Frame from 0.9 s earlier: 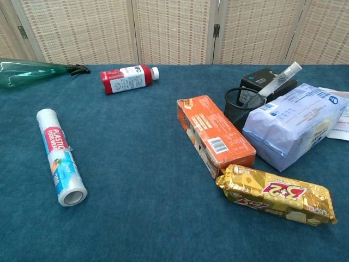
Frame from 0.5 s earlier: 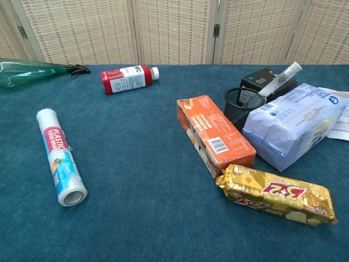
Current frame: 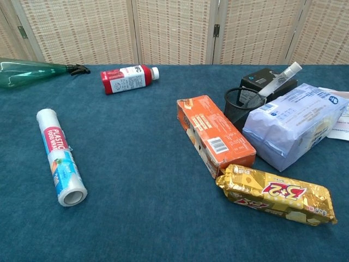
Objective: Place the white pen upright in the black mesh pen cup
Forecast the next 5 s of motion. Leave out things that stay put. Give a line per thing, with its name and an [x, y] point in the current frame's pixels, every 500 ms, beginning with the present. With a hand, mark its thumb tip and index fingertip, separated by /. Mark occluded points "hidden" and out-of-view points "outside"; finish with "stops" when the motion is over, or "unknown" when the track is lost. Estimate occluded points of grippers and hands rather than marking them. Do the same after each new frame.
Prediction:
clear white-capped tube (pen): [266, 92] [266, 92] [266, 92] [266, 92] [266, 92] [263, 92] [263, 86] [263, 63] [301, 23] [326, 21] [321, 23]
five-fingered robot hand: outside outside outside [292, 90]/[288, 68] [273, 93]/[269, 82] [267, 92]/[263, 83] [267, 85]/[264, 77] [267, 60]/[267, 46] [323, 0]/[316, 0] [339, 3]/[332, 0] [341, 4]/[336, 2]

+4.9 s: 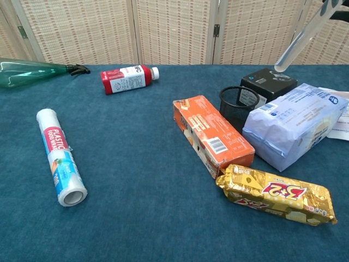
clear white-capped tube (pen): [319, 21] [328, 33] [329, 34] [332, 34] [326, 30] [329, 31] [315, 30] [286, 40] [258, 53] [264, 73] [268, 90]
five-fingered robot hand: [341, 0]/[335, 0] [341, 18]/[336, 10] [346, 15]/[342, 7] [346, 17]/[341, 8] [348, 8]/[341, 3] [343, 14]/[339, 4] [330, 9]/[325, 2] [296, 23]/[296, 16] [262, 44]/[268, 35] [267, 53]/[273, 32] [271, 61]/[276, 29]

